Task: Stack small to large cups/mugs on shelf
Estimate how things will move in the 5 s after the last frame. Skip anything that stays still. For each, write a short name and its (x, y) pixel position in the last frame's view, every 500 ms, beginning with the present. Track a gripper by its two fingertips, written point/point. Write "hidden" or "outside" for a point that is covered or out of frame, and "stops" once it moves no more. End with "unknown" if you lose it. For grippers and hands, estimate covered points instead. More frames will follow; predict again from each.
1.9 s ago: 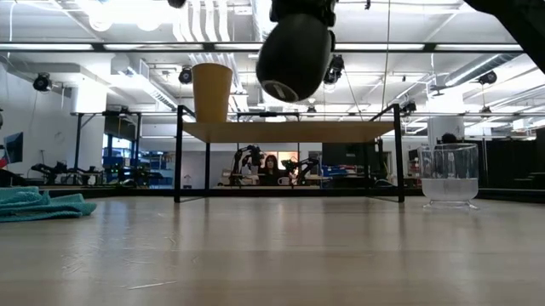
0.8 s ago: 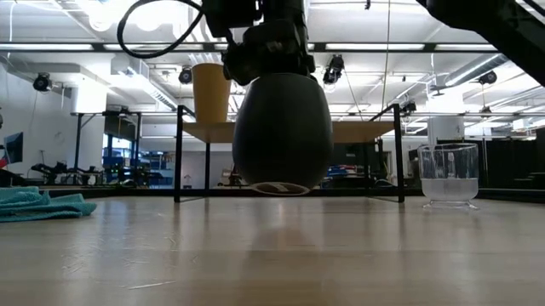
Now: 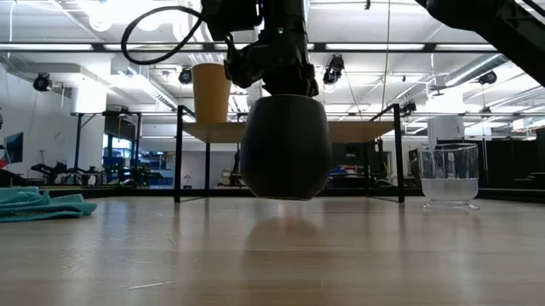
black rounded mug: (285, 148) (300, 160) (299, 163) (299, 163) (299, 163) (299, 163) (287, 135) (275, 107) (275, 91) (284, 83) (292, 76)
robot's left gripper: outside outside outside outside outside outside outside outside outside (228, 1)/outside (242, 23)/(243, 18)
robot's right gripper: (283, 138)/(283, 138) (294, 151)/(294, 151) (293, 150)/(296, 150) (293, 125)/(296, 127) (299, 131)/(304, 133) (311, 135)/(315, 136) (313, 137)/(314, 137) (284, 102)/(284, 102) (288, 78)/(288, 78) (299, 70)/(299, 70) (308, 70)/(308, 70)

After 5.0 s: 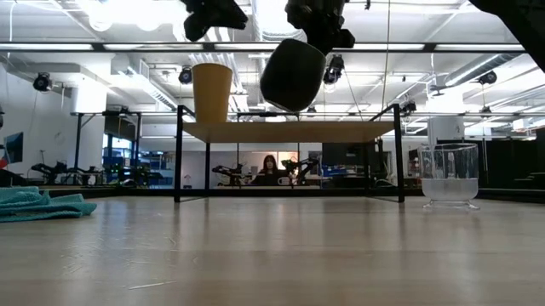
black rounded mug: (292, 76) (296, 79) (299, 83) (296, 83) (294, 83) (294, 84) (293, 87) (290, 92) stops
robot's left gripper: (242, 23)/(243, 18) (260, 55)/(263, 51) (266, 73)/(268, 69) (265, 74)/(268, 70) (263, 77)/(266, 74) (265, 74)/(267, 70) (263, 76)/(265, 73) (263, 72)/(266, 68) (266, 49)/(268, 45) (257, 12)/(259, 7) (256, 13)/(258, 9)
robot's right gripper: (308, 70)/(308, 70) (311, 74)/(311, 74) (312, 76)/(312, 76) (305, 75)/(305, 75) (296, 73)/(296, 73) (297, 73)/(297, 73) (296, 80)/(297, 80) (295, 82)/(295, 82) (296, 84)/(296, 84) (295, 87)/(295, 87) (291, 86)/(293, 87)

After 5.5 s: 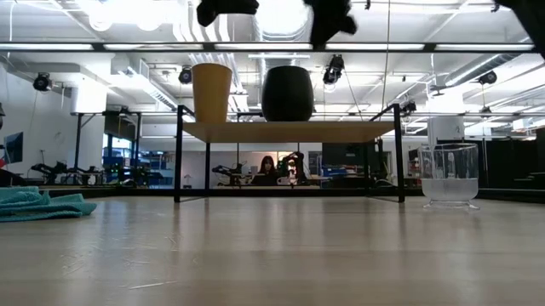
clear glass cup: (449, 176) (449, 176) (449, 176) (449, 176) (449, 176) (449, 176) (449, 176) (449, 176) (457, 176) (462, 148) (387, 92)
robot's left gripper: (254, 10)/(256, 6) outside outside outside stops
robot's right gripper: (305, 53)/(308, 55) (332, 25)/(335, 28) (363, 61)/(368, 64) (409, 99)/(417, 99) (395, 134)/(402, 134) (417, 141)/(424, 140) (417, 147)/(424, 146) (411, 151)/(418, 151) (426, 158)/(431, 158) (434, 138)/(434, 138) (387, 73)/(387, 73)

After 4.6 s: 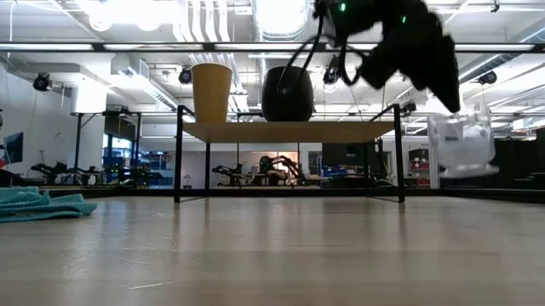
clear glass cup: (462, 141) (371, 82) (347, 66) (347, 69) (349, 66) (349, 64) (350, 62) (351, 59) (352, 56) (353, 53) (357, 58)
robot's left gripper: outside outside outside outside (304, 19)/(305, 13) (320, 29)/(322, 23) (326, 27)/(328, 22) (332, 40)/(334, 35) (330, 43)/(332, 38) (330, 43)/(332, 37) (328, 37)/(330, 32)
robot's right gripper: (440, 123)/(440, 123) (373, 62)/(373, 62) (351, 49)/(351, 49) (352, 58)/(352, 58) (355, 54)/(355, 54) (358, 49)/(358, 49) (359, 47)/(359, 47) (359, 47)/(359, 47) (359, 46)/(359, 46) (353, 34)/(353, 34) (357, 42)/(357, 42)

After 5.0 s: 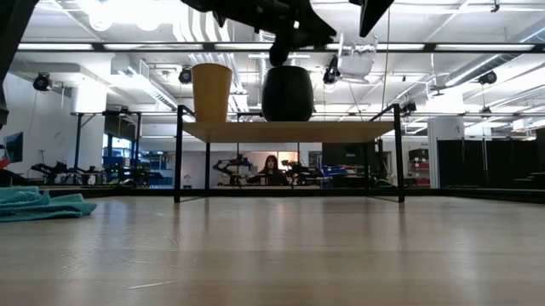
clear glass cup: (357, 58) (362, 71) (356, 90) (353, 98) (349, 102) (346, 102) (343, 95) (349, 98) (352, 102) stops
robot's left gripper: (328, 37)/(330, 32) outside outside outside outside outside outside outside outside outside outside
robot's right gripper: (357, 42)/(357, 42) (361, 54)/(361, 54) (355, 73)/(355, 73) (351, 83)/(351, 83) (348, 88)/(348, 88) (346, 91)/(346, 91) (342, 81)/(342, 81) (349, 82)/(349, 82) (348, 79)/(347, 80) (340, 60)/(340, 61) (334, 19)/(337, 22)

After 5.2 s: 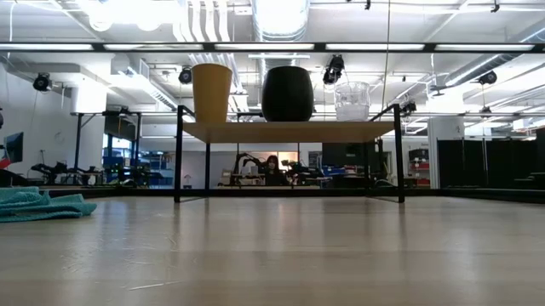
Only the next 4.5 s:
robot's left gripper: outside outside outside outside outside outside outside (130, 5)/outside (139, 23)/(133, 15) (140, 25)/(135, 18)
robot's right gripper: (340, 5)/(342, 8) outside outside outside outside outside (398, 21)/(393, 30) (398, 51)/(393, 60) (397, 69)/(394, 76) (397, 69)/(394, 76)

